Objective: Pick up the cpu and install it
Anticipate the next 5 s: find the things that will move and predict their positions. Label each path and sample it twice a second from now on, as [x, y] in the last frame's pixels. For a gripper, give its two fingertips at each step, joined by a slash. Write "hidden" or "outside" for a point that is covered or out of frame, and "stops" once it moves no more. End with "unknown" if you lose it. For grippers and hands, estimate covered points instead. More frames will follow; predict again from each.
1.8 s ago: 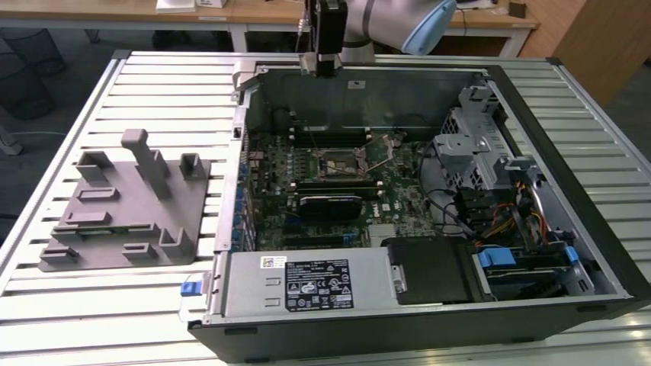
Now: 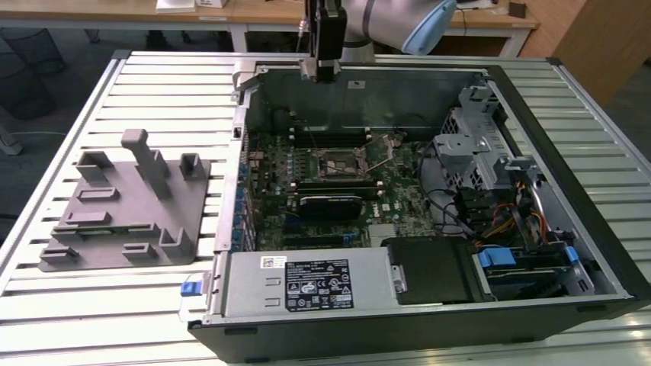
silver square CPU: [320, 69] [321, 71] [321, 72] [321, 74] [323, 75] [326, 77] [329, 78] [331, 82] [332, 86] [334, 90] [335, 94]
gripper: [324, 91]/[319, 71] [324, 93]/[319, 73] [324, 94]/[319, 75] [324, 95]/[319, 76] [324, 96]/[319, 77] [326, 97]/[321, 78] [332, 99]/[327, 80] [334, 103]/[329, 84] [337, 108]/[332, 89] [337, 110]/[332, 91] [337, 113]/[332, 94]

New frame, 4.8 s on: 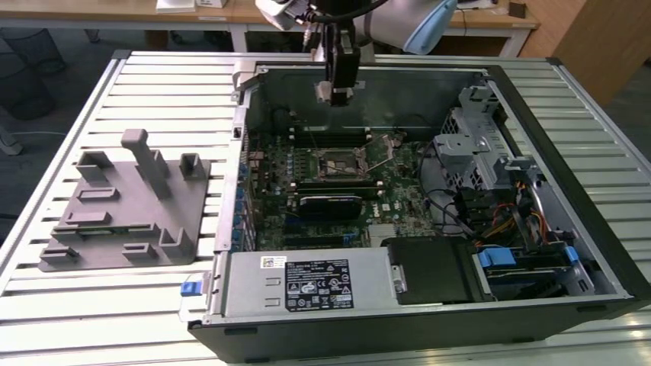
silver square CPU: [335, 93] [335, 96] [336, 99] [338, 102] [338, 104] [339, 105] [339, 105] [341, 107] [342, 109] [342, 113] [343, 116]
gripper: [337, 112]/[332, 93] [337, 116]/[332, 97] [338, 119]/[333, 100] [340, 122]/[335, 104] [340, 124]/[336, 105] [340, 124]/[336, 105] [341, 124]/[336, 105] [343, 125]/[338, 106] [343, 128]/[339, 109] [345, 132]/[340, 114] [345, 135]/[341, 117]

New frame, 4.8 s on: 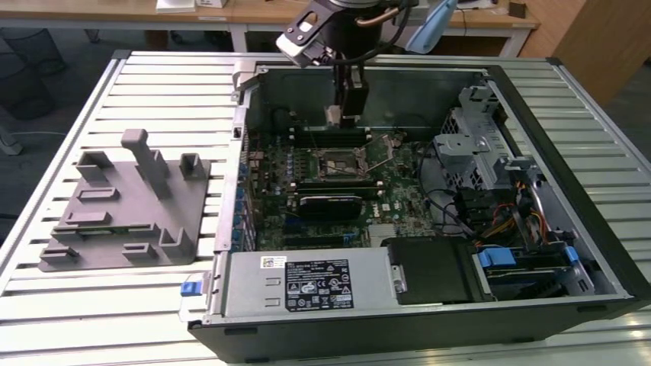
silver square CPU: [343, 115] [343, 118] [343, 120] [343, 120] [343, 122] [343, 124] [343, 128] [344, 131] [344, 135] [345, 138] [345, 140]
gripper: [345, 134]/[341, 115] [344, 137]/[341, 118] [344, 139]/[340, 120] [344, 139]/[340, 120] [344, 139]/[340, 121] [344, 142]/[340, 124] [345, 146]/[341, 128] [347, 148]/[343, 130] [346, 152]/[343, 133] [346, 155]/[343, 137] [346, 157]/[342, 139]

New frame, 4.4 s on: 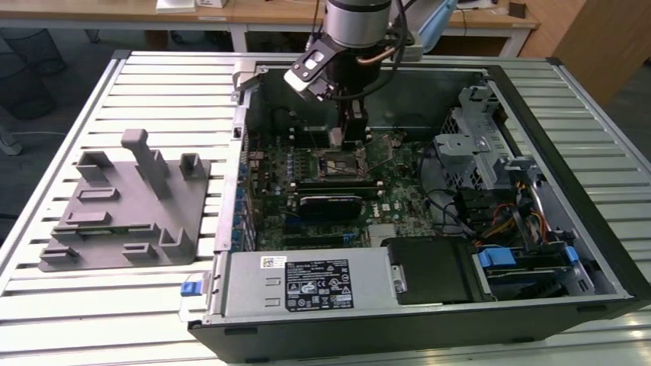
silver square CPU: [345, 137] [345, 139] [344, 142] [344, 144] [344, 146] [344, 148] [343, 150] [343, 151] [343, 153] stops
gripper: [346, 154]/[343, 136] [346, 156]/[342, 138] [346, 158]/[342, 140] [345, 160]/[342, 142] [345, 163]/[342, 144] [345, 165]/[341, 147] [344, 166]/[341, 148] [344, 168]/[341, 150] [344, 169]/[341, 151] stops

